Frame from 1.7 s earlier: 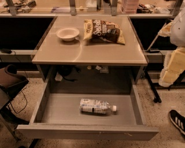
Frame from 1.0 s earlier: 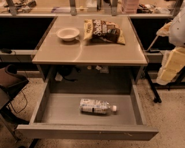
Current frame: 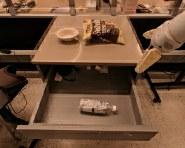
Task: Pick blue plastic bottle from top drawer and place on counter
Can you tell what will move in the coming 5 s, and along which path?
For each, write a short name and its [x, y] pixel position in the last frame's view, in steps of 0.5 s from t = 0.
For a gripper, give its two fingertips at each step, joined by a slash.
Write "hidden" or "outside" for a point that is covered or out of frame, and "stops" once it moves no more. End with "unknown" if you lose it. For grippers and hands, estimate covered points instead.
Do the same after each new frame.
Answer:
robot gripper with yellow fingers: [138, 71]/[143, 35] [127, 83]/[137, 46] [118, 90]/[129, 53] [109, 93]/[120, 59] [101, 95]/[113, 63] [97, 97]/[109, 67] [95, 100]/[109, 71] [92, 104]/[106, 74] [90, 113]/[104, 84] [85, 118]/[98, 89] [83, 118]/[98, 90]

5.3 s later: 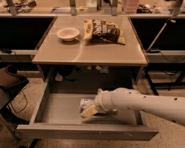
clear plastic water bottle: [97, 107] [97, 107] [96, 107] [108, 88] [120, 69] [123, 58] [127, 48] [121, 49] [115, 45] [115, 41] [116, 39]
robot gripper with yellow fingers: [83, 116]/[99, 90] [84, 112]/[95, 93] [85, 107]/[91, 97] [95, 88]/[102, 77] [106, 69]/[113, 57] [109, 59]/[116, 47] [112, 48]/[119, 36] [109, 49]/[115, 39] [105, 45]/[110, 36] [105, 41]/[111, 32] [106, 39]/[111, 30]

